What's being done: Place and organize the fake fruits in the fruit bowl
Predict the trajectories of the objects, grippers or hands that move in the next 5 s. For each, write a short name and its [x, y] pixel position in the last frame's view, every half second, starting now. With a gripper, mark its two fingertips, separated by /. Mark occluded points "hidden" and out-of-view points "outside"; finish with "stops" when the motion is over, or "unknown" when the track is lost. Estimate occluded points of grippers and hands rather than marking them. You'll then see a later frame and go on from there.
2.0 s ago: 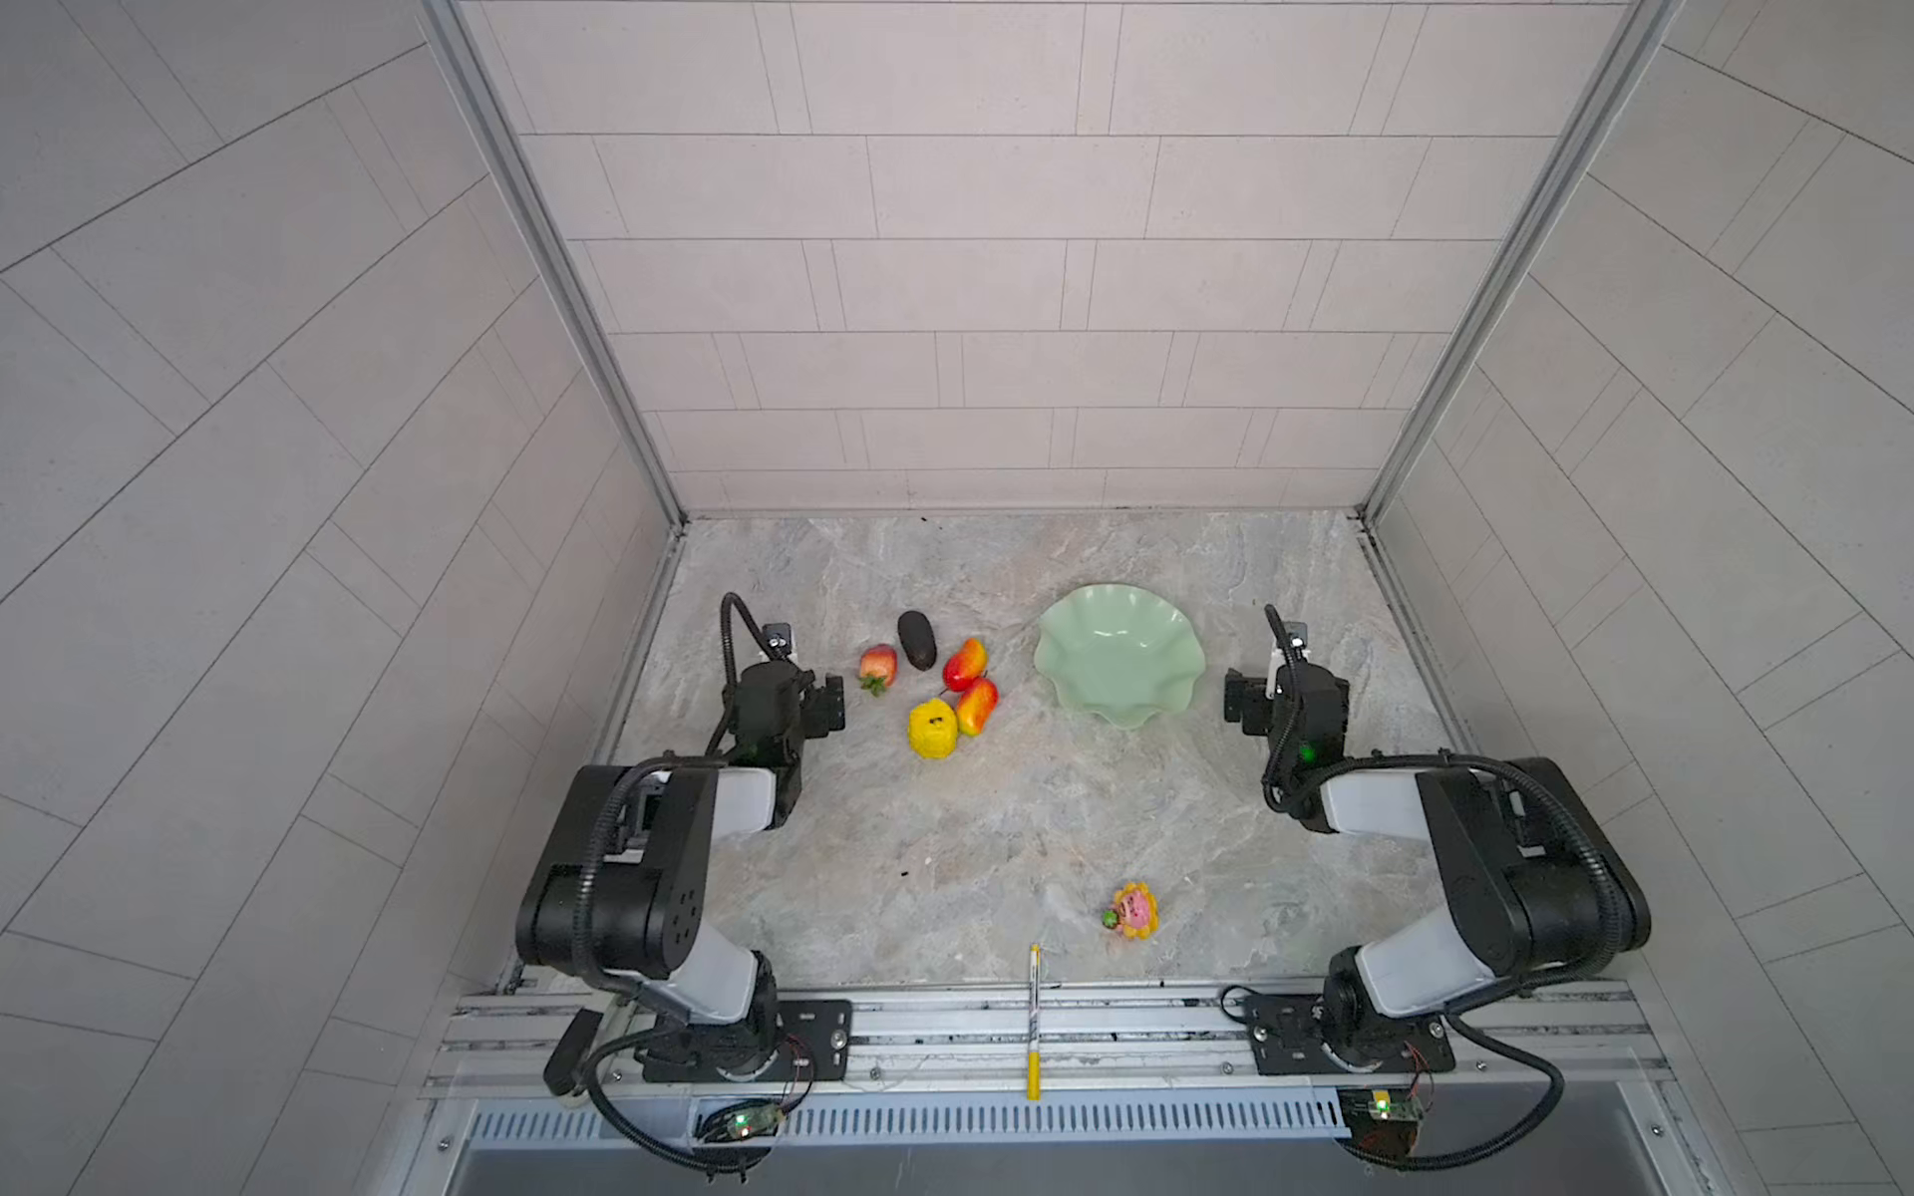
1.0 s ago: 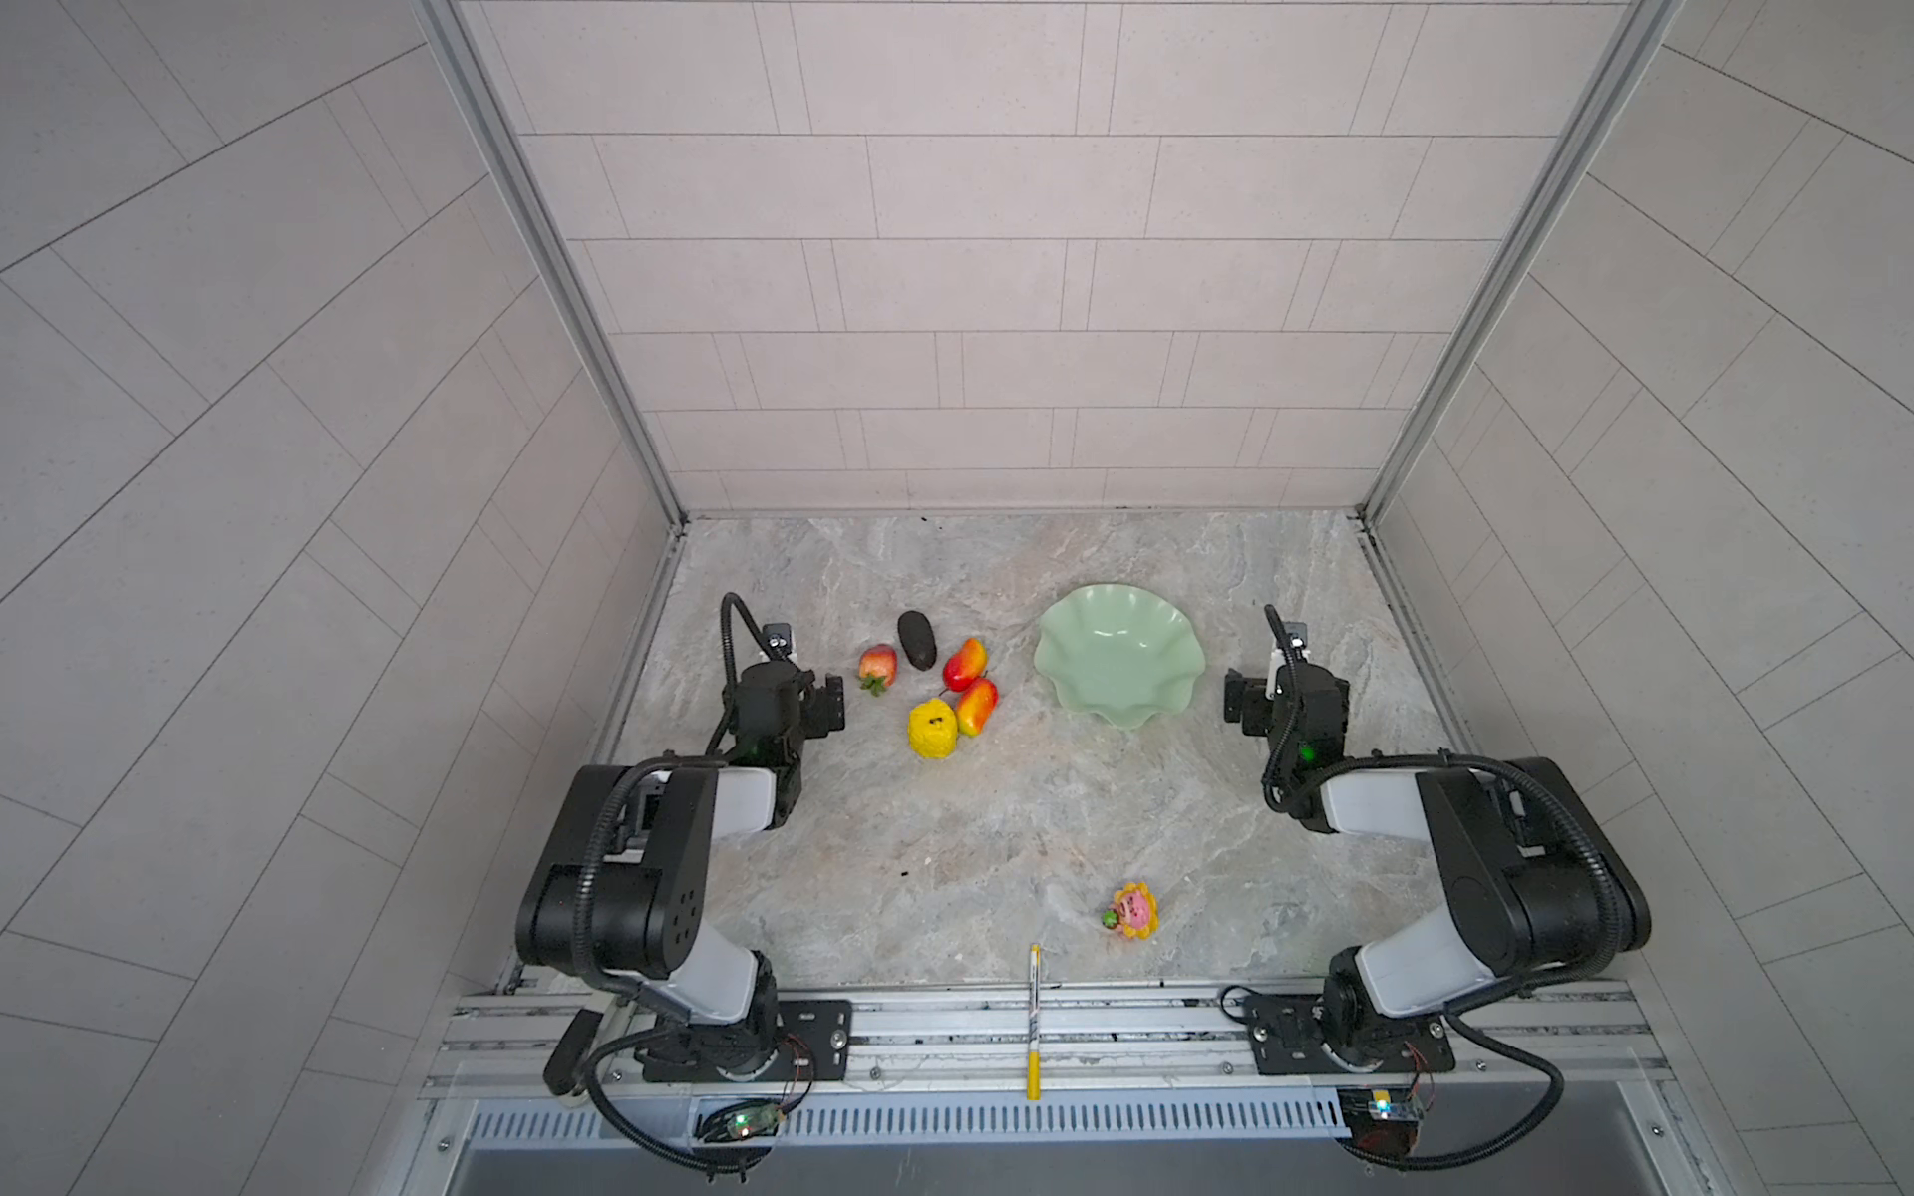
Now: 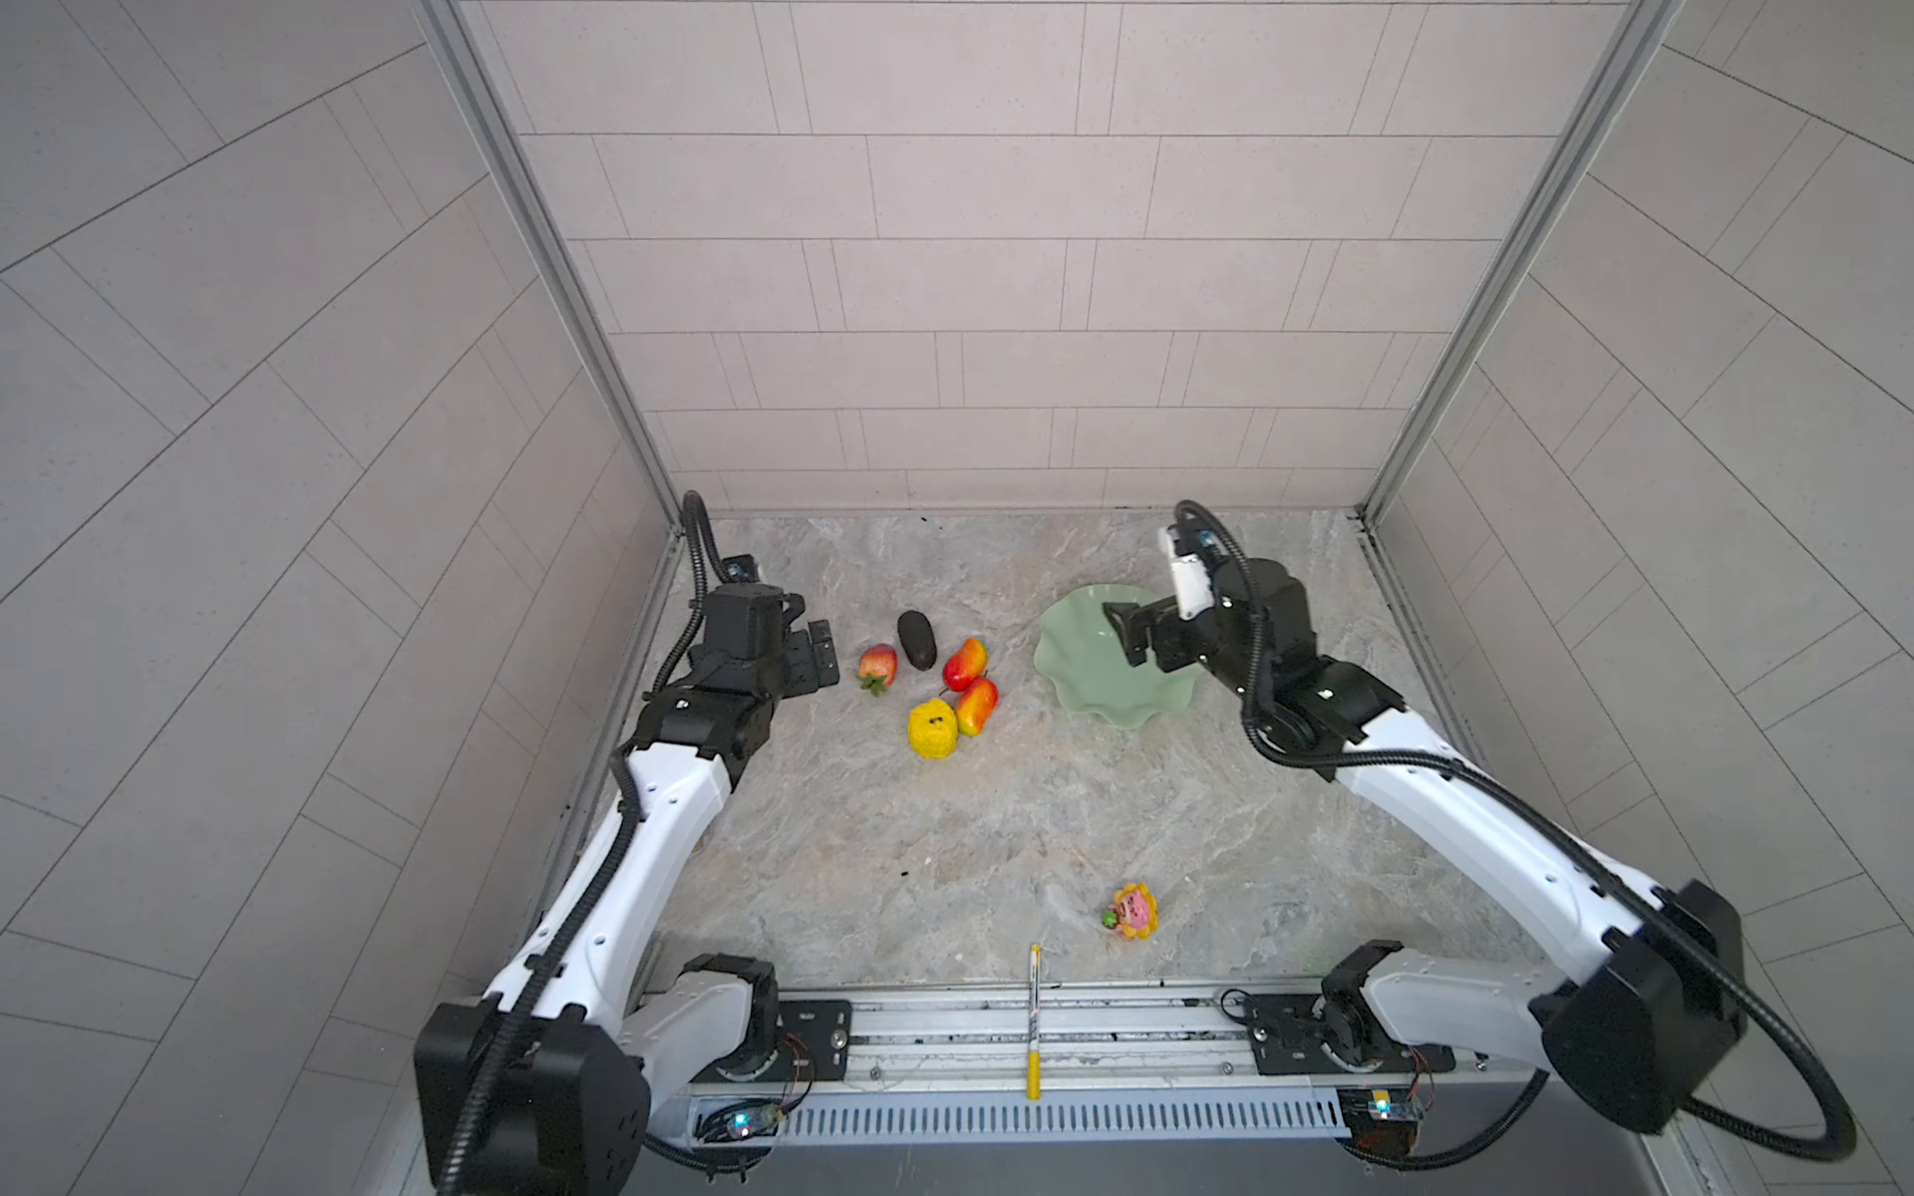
yellow apple: [933, 727] [933, 727] hidden hidden [1068, 583] hidden hidden [1113, 643] stops
left gripper: [733, 640]/[828, 640] [726, 669]/[822, 669] [725, 682]/[820, 682] [727, 683]/[823, 683] [729, 685]/[825, 685] [731, 681]/[827, 681] [731, 680]/[827, 680] [725, 684]/[823, 684] [709, 668]/[813, 668] stops
right gripper: [1113, 616]/[1199, 598] [967, 712]/[991, 679] [932, 727]/[940, 690] [990, 670]/[1010, 636] [1048, 612]/[1079, 581] [1073, 630]/[1110, 603] [1086, 646]/[1129, 623] [1076, 623]/[1133, 605] [978, 683]/[1033, 668] [956, 709]/[1010, 694] [962, 714]/[1004, 699]

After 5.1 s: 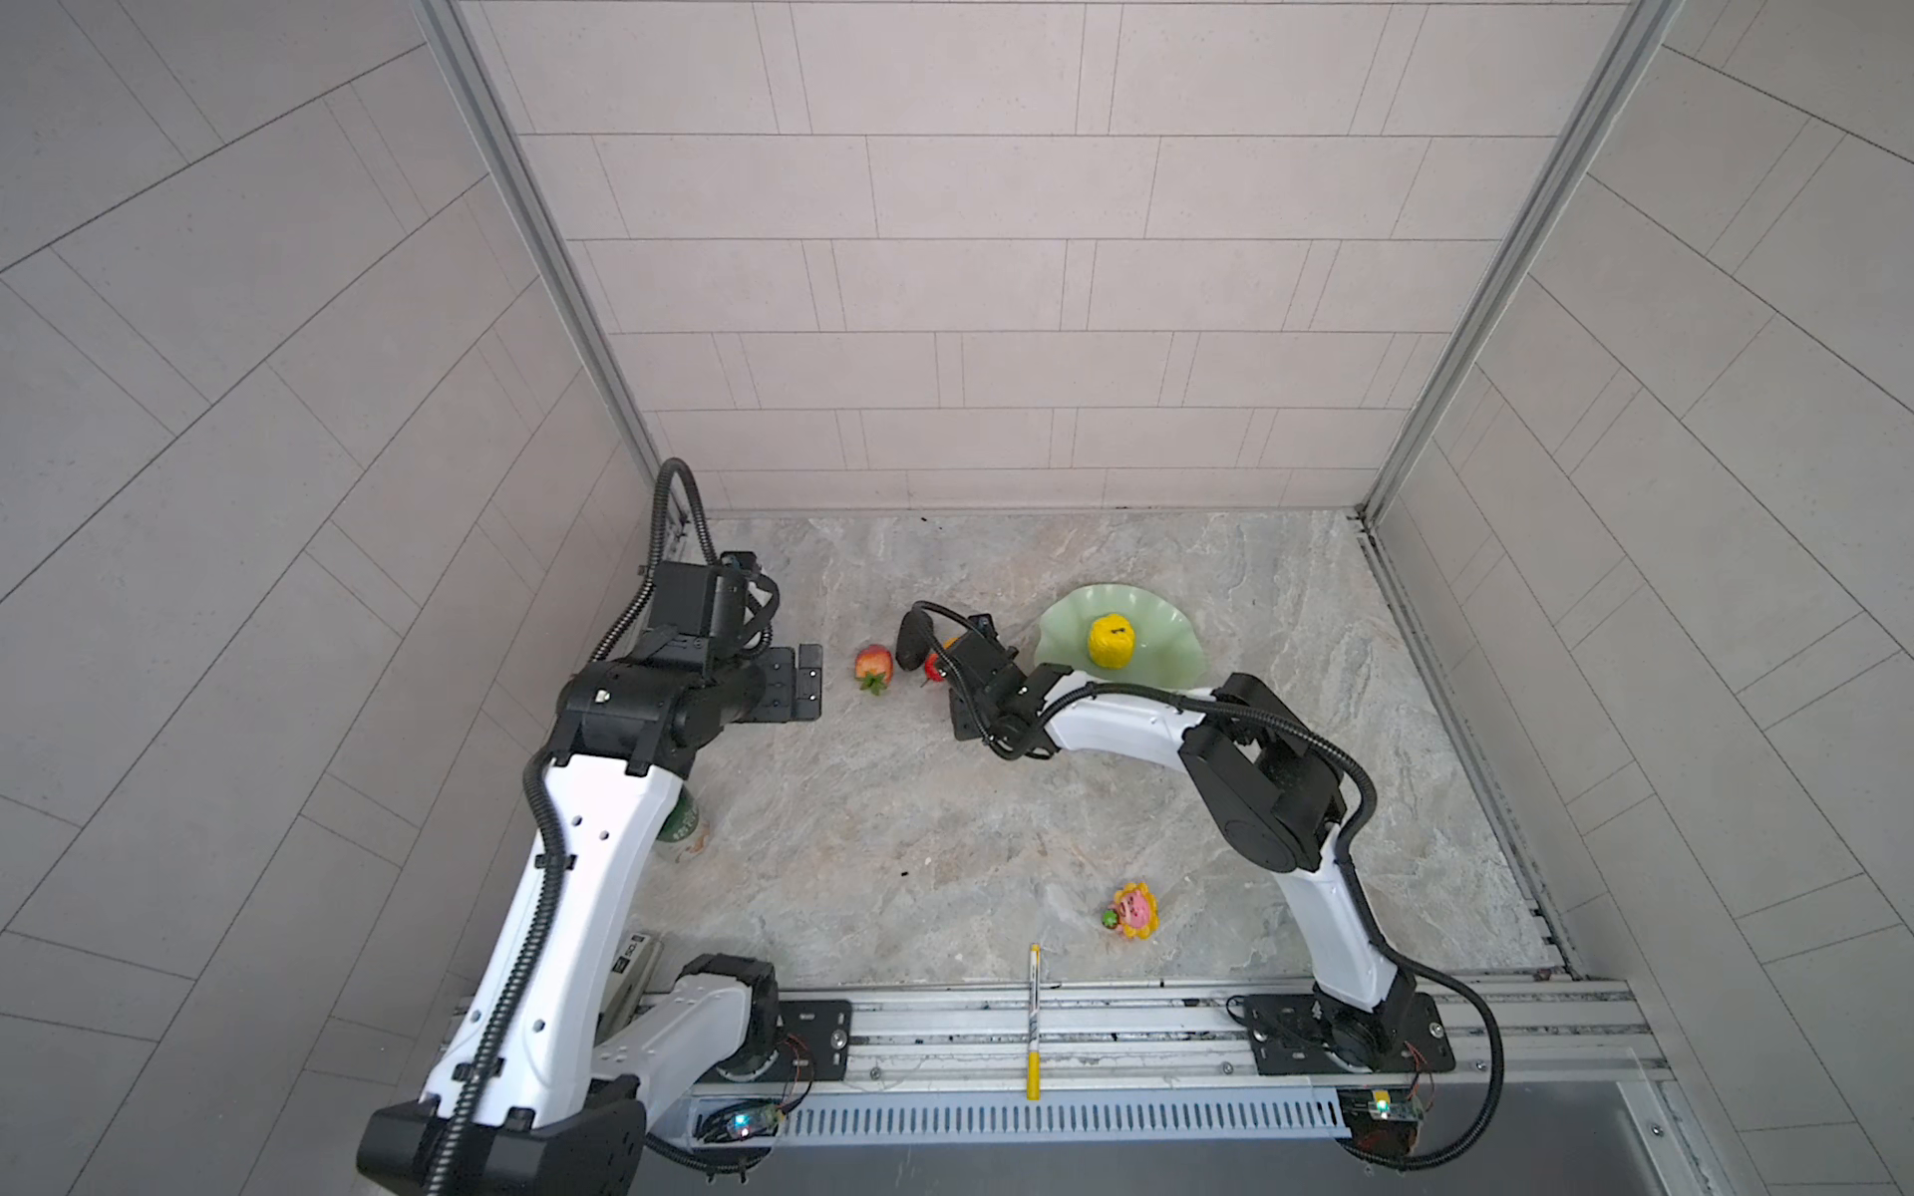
red-yellow mango: hidden [1074, 598] [1157, 634] [1137, 667] [1148, 682] [1148, 682] hidden hidden hidden [1148, 682] hidden
red-yellow mango: [945, 661] [948, 658] [948, 658] [948, 658] [948, 658] [948, 658] [948, 658] hidden hidden [976, 685] [978, 685]
right gripper: [963, 715]/[1002, 700] [1059, 622]/[1097, 610] [1142, 640]/[1181, 631] [1130, 649]/[1184, 640] [1052, 638]/[1103, 618] [933, 661]/[959, 627] [928, 677]/[952, 647] [941, 698]/[965, 668] [951, 701]/[975, 669] stops

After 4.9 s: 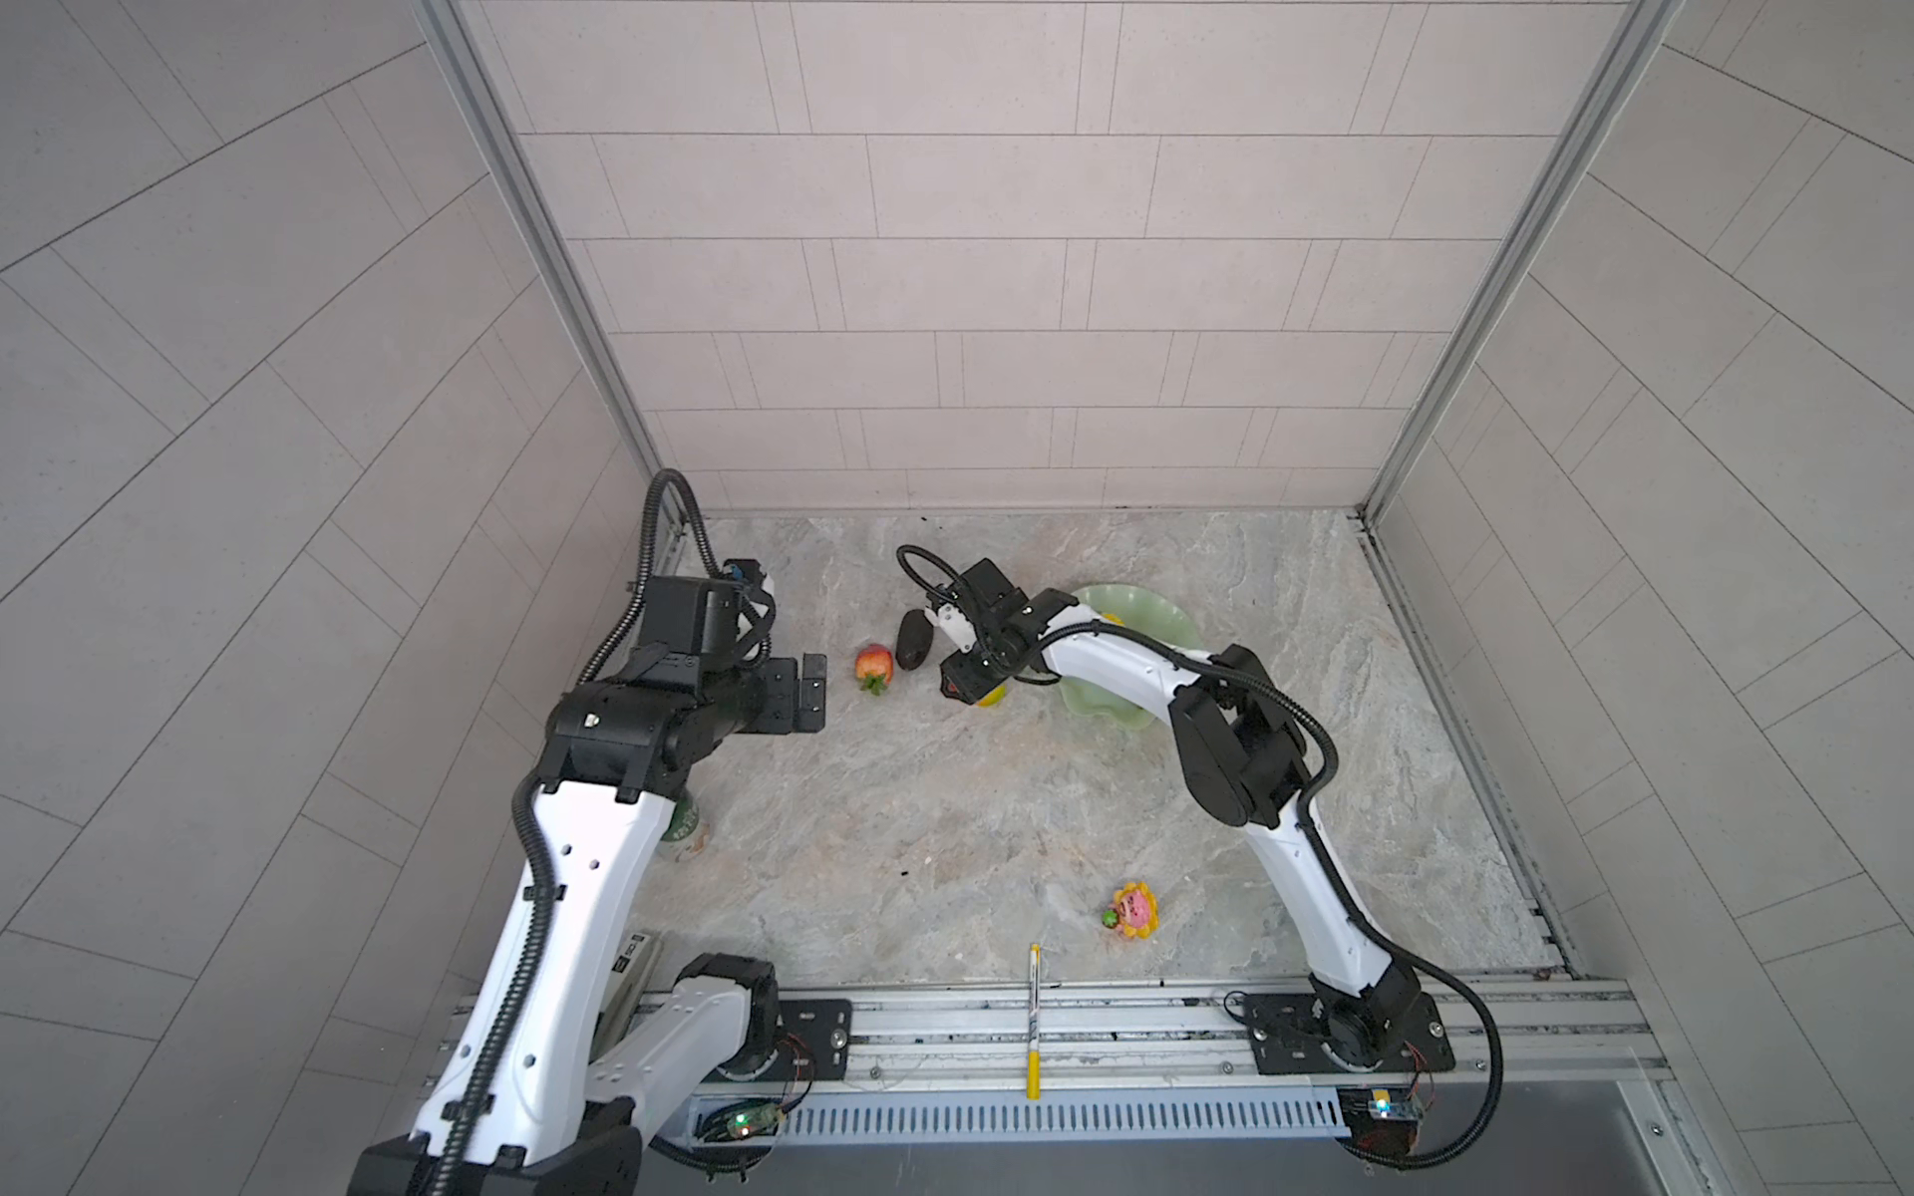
red-yellow mango: [978, 685] [981, 685] [1029, 607] hidden hidden [1145, 652] stops
dark avocado: [912, 640] [912, 640] [912, 640] [912, 640] [912, 640] [912, 640] [912, 640] [912, 640] [912, 640] [925, 635] [1028, 590]
right gripper: [954, 688]/[984, 664] [960, 691]/[990, 667] [1017, 622]/[1044, 592] [1128, 627]/[1157, 605] [1136, 631]/[1170, 613] [1128, 634]/[1166, 619] [998, 613]/[1053, 593] [941, 622]/[992, 606] [894, 637]/[939, 625] [910, 642]/[947, 625] [1016, 601]/[1052, 583]

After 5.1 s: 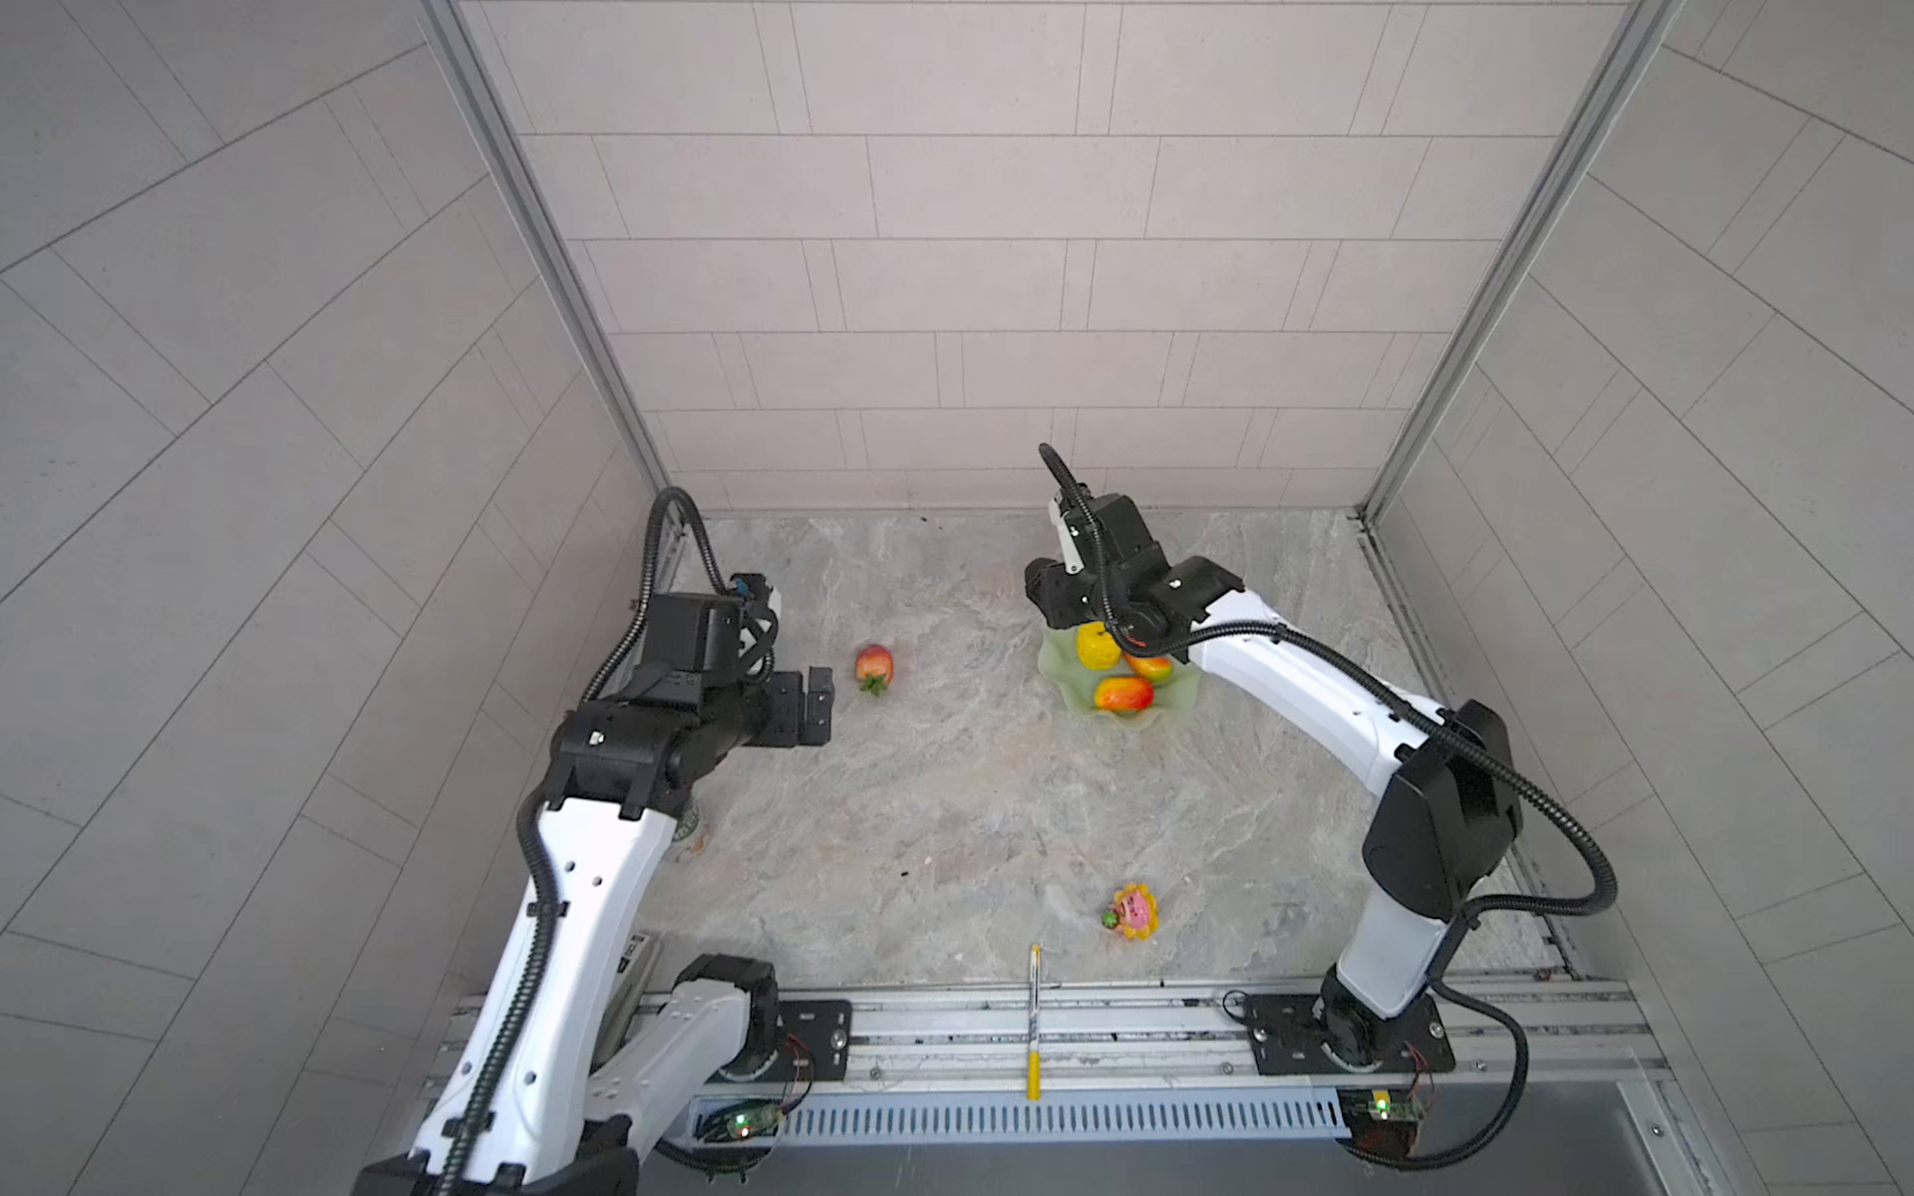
dark avocado: [1044, 583] [1074, 661] [1082, 672] [1094, 682] [1097, 682] hidden [1097, 682] stops
red strawberry with green leaves: [873, 667] [873, 667] [873, 667] [873, 667] [873, 667] [873, 667] hidden hidden [954, 595] hidden hidden
right gripper: [1032, 595]/[1068, 577] [1059, 664]/[1097, 649] [1050, 665]/[1101, 647] [1013, 654]/[1077, 631] [920, 655]/[976, 629] [849, 676]/[901, 654] [846, 681]/[894, 662] [882, 656]/[921, 640] [952, 608]/[990, 589] [1049, 613]/[1082, 586] [1050, 637]/[1086, 613]

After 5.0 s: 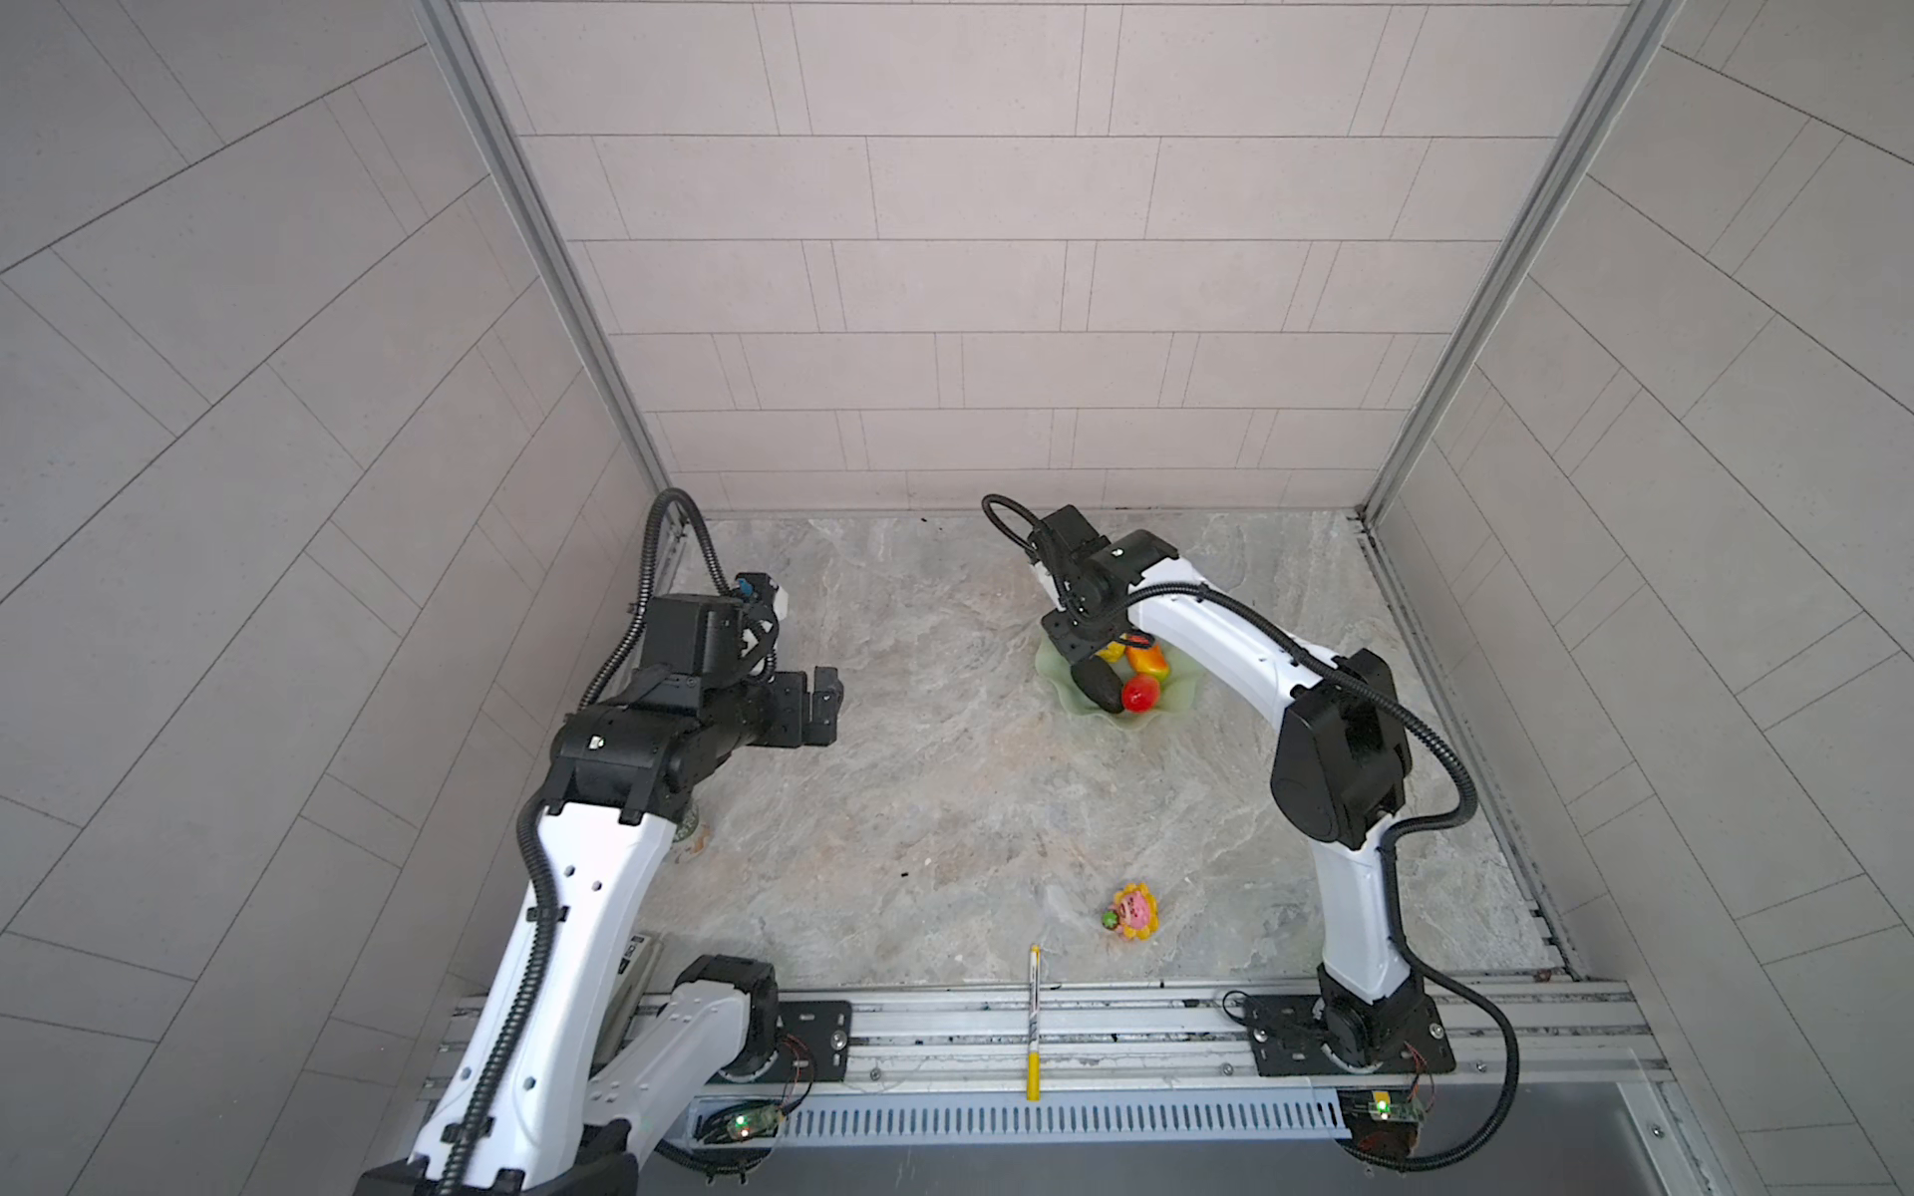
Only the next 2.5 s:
right gripper: [1050, 637]/[1086, 613] [1046, 647]/[1089, 621] [1044, 652]/[1091, 616] [1167, 649]/[1251, 635] [1240, 710]/[1357, 709] [1237, 692]/[1351, 697]

